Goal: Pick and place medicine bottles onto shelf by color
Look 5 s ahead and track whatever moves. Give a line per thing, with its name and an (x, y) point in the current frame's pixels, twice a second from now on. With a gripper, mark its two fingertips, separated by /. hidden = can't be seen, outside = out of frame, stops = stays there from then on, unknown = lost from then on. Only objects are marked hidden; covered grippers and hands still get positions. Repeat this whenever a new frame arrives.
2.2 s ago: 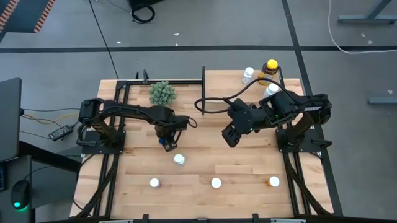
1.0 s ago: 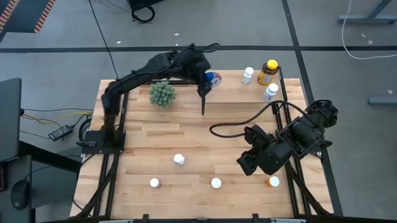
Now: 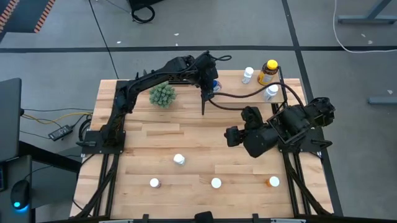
blue-capped bottle: (215, 85) (219, 87) (221, 87) (221, 87) (221, 87) (220, 86) (219, 84) (217, 82) (216, 80) (213, 77) (213, 75)
robot's left gripper: (209, 83)/(212, 91) (209, 82)/(212, 90) (201, 76)/(205, 83) (180, 75)/(184, 80) (173, 83)/(177, 88) (173, 84)/(177, 89) stops
robot's right gripper: (225, 135)/(235, 133) (225, 135)/(235, 133) (224, 126)/(234, 123) (220, 111)/(231, 107) (219, 97)/(229, 94) (215, 96)/(224, 93) (213, 90)/(224, 86) (214, 87)/(223, 85) (215, 79)/(222, 78) (211, 78)/(218, 76) (212, 75)/(219, 74)

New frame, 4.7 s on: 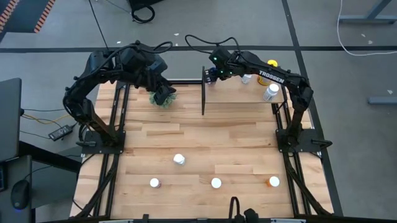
robot's left gripper: (172, 86)/(175, 91) (171, 86)/(175, 91) (171, 86)/(175, 91) (168, 94)/(171, 101) (167, 126)/(167, 135) (179, 150)/(178, 161) (176, 150)/(173, 161) (180, 152)/(177, 164) (180, 152)/(176, 164) (181, 153)/(177, 164) (183, 155)/(180, 164)
robot's right gripper: (210, 77)/(217, 76) (212, 76)/(219, 74) (212, 76)/(221, 74) (211, 68)/(220, 66) (215, 103)/(223, 95) (224, 147)/(229, 135) (229, 156)/(237, 148) (227, 169)/(235, 160) (220, 174)/(228, 165) (217, 178)/(225, 170) (217, 178)/(225, 170)

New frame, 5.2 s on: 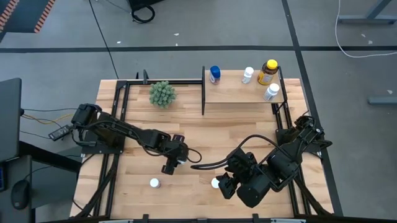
white medicine bottle: (180, 159) (192, 148) (193, 151) (195, 154) (200, 153) (199, 152) (200, 147) (210, 123) (220, 100) (225, 91) (228, 86)
robot's left gripper: (182, 155)/(180, 163) (194, 145)/(192, 153) (202, 142)/(199, 151) (198, 148)/(195, 158) (204, 149)/(200, 160) (203, 148)/(200, 159) (198, 129)/(195, 140) (176, 96)/(176, 106) (166, 90)/(167, 100) (163, 79)/(165, 88) (161, 72)/(165, 80)
robot's right gripper: (217, 178)/(225, 170) (217, 179)/(225, 170) (212, 169)/(219, 158) (199, 163)/(207, 147) (195, 161)/(204, 146) (196, 160)/(203, 148) (198, 153)/(203, 145) (208, 118)/(216, 113) (215, 100)/(224, 99) (224, 93)/(232, 94) (230, 87)/(238, 88)

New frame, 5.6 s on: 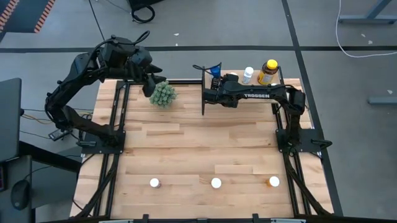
robot's left gripper: (162, 72)/(166, 79) (163, 71)/(167, 78) (164, 70)/(168, 77) (162, 72)/(166, 80) (161, 73)/(165, 81) (161, 74)/(166, 81) (162, 73)/(166, 80) (162, 76)/(165, 84) (163, 87)/(164, 96) (176, 81)/(179, 88) (182, 95)/(185, 101)
robot's right gripper: (228, 82)/(235, 84) (228, 83)/(235, 84) (225, 84)/(232, 85) (225, 84)/(233, 85) (230, 80)/(238, 80) (228, 83)/(238, 84) (227, 88)/(238, 88) (215, 96)/(226, 96) (211, 121)/(220, 119) (236, 174)/(242, 167) (229, 143)/(237, 140)

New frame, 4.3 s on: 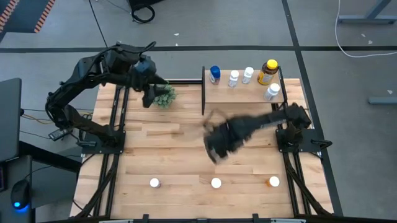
robot's left gripper: (167, 84)/(169, 92) (184, 91)/(187, 97) (171, 100)/(173, 106) (165, 94)/(166, 101) (165, 92)/(166, 100) stops
robot's right gripper: (223, 155)/(231, 150) (232, 160)/(240, 154) (226, 118)/(232, 116) (221, 88)/(230, 87) (223, 80)/(234, 79) (228, 76)/(239, 76) (231, 81)/(242, 81) (229, 78)/(240, 79) (228, 76)/(238, 77) stops

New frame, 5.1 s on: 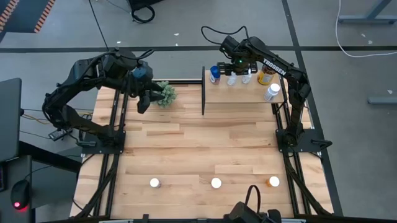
robot's left gripper: (163, 91)/(165, 98) (163, 91)/(164, 98) (163, 91)/(164, 98) (161, 91)/(162, 98) (161, 92)/(162, 98) (161, 94)/(163, 100) (157, 94)/(159, 100) (160, 97)/(163, 102) (162, 105)/(164, 111) (159, 122)/(159, 130) (154, 131)/(153, 140)
robot's right gripper: (229, 75)/(236, 74) (228, 74)/(236, 74) (228, 74)/(236, 73) (228, 75)/(238, 74) (225, 84)/(235, 82) (213, 112)/(223, 107) (201, 131)/(209, 122) (205, 165)/(212, 157) (207, 181)/(219, 176) (208, 187)/(221, 183) (211, 188)/(224, 184)

